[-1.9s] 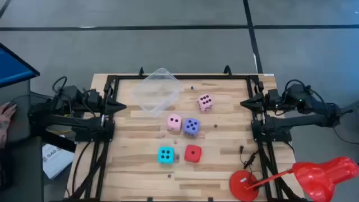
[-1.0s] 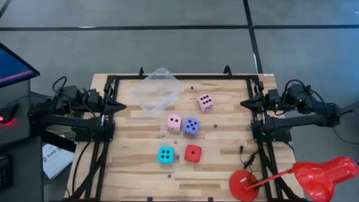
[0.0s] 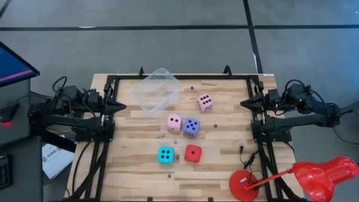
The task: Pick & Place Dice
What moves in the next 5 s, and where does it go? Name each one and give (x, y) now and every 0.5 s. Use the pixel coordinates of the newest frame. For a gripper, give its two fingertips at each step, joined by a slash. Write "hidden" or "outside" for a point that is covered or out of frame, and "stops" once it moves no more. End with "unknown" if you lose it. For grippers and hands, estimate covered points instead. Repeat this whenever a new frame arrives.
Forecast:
robot's left gripper: (128, 106)/(128, 106) (128, 106)/(128, 106) (128, 106)/(128, 106) (128, 106)/(128, 106) (128, 106)/(128, 106) (128, 106)/(128, 106) (128, 106)/(128, 106) (128, 106)/(128, 106) (128, 106)/(128, 106) (128, 106)/(128, 106) (144, 117)/(144, 117)
robot's right gripper: (241, 104)/(241, 104) (241, 104)/(241, 104) (241, 104)/(241, 104) (241, 104)/(241, 104) (241, 104)/(241, 104) (241, 104)/(241, 104) (241, 104)/(241, 104) (241, 104)/(241, 104) (241, 104)/(241, 104) (242, 103)/(242, 102) (227, 111)/(227, 110)

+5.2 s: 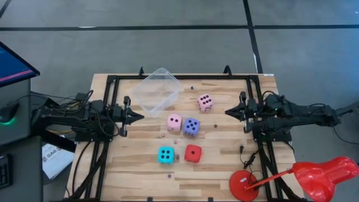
robot's left gripper: (144, 117)/(144, 117) (147, 118)/(147, 118) (152, 118)/(152, 118) (151, 115)/(151, 115) (151, 115)/(151, 115) (151, 114)/(151, 114) (155, 104)/(155, 104) (148, 92)/(148, 92) (149, 95)/(149, 95) stops
robot's right gripper: (225, 113)/(225, 113) (221, 117)/(221, 116) (221, 117)/(221, 117) (221, 117)/(221, 117) (220, 116)/(220, 115) (223, 100)/(224, 100) (219, 99)/(219, 99) (219, 96)/(219, 95) (219, 96)/(219, 96) (220, 94)/(220, 94) (219, 98)/(219, 98)

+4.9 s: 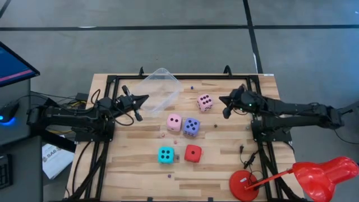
robot's left gripper: (149, 95)/(149, 95) (150, 98)/(150, 98) (149, 104)/(149, 104) (145, 110)/(145, 110) stops
robot's right gripper: (219, 98)/(220, 98) (216, 97)/(216, 97) (212, 96)/(212, 95) (211, 95)/(212, 95) (213, 100)/(213, 99) (217, 105)/(217, 105) (214, 115)/(214, 115) (214, 122)/(214, 122) (213, 126)/(217, 123) stops

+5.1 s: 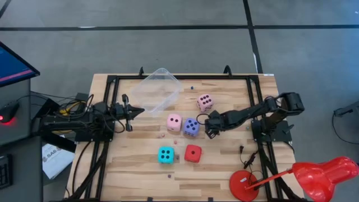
robot's right gripper: (213, 128)/(218, 124) (214, 127)/(215, 125) (213, 128)/(215, 127) (200, 124)/(202, 122) (182, 100)/(184, 98) (170, 91)/(171, 89) (170, 86)/(172, 84) (169, 86)/(173, 83) (171, 86)/(175, 83) (171, 89)/(174, 84) (181, 90)/(183, 87)

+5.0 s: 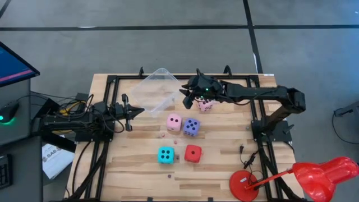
robot's right gripper: (181, 90)/(183, 87) (194, 102)/(196, 100) (208, 113)/(210, 111) (229, 117)/(231, 115) (237, 121)/(239, 120) (244, 124)/(246, 123) (244, 126)/(245, 124) (245, 126)/(246, 125) (243, 126)/(245, 125) (244, 127)/(244, 127) (247, 129)/(247, 129)

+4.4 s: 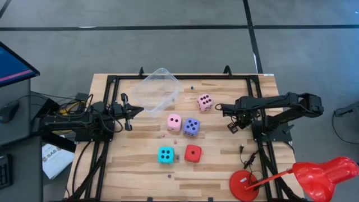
robot's right gripper: (243, 127)/(244, 127) (246, 129)/(246, 129) (248, 129)/(248, 129) (243, 124)/(243, 124) (245, 130)/(245, 130) (246, 131)/(246, 131) (246, 128)/(246, 128) (247, 129)/(247, 129) (248, 126)/(248, 126) (240, 118)/(240, 118) (242, 114)/(242, 114)

